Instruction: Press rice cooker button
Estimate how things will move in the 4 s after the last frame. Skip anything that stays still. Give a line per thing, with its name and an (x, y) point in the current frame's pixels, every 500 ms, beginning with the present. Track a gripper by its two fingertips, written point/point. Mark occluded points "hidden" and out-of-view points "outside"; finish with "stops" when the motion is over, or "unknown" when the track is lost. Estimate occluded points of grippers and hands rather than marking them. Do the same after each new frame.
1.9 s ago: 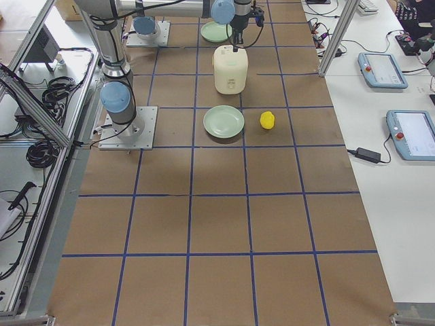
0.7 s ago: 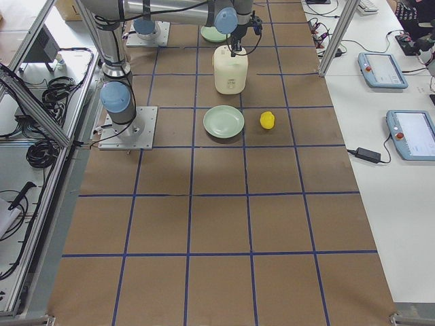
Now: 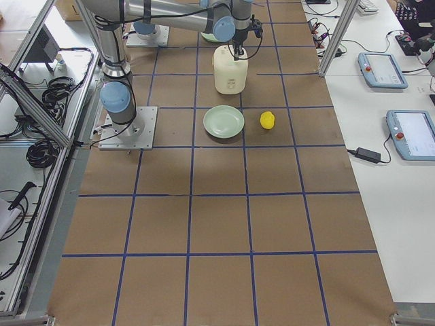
cream rice cooker: (230, 69) (230, 69) (230, 69) (230, 65) (230, 60) stops
robot gripper: (236, 60)/(237, 60) (235, 62)/(236, 62) (234, 64)/(235, 63) (237, 59)/(238, 59) (241, 53)/(242, 52) (241, 50)/(242, 50) (238, 51)/(239, 51) (235, 52)/(235, 52) (232, 53)/(233, 52)

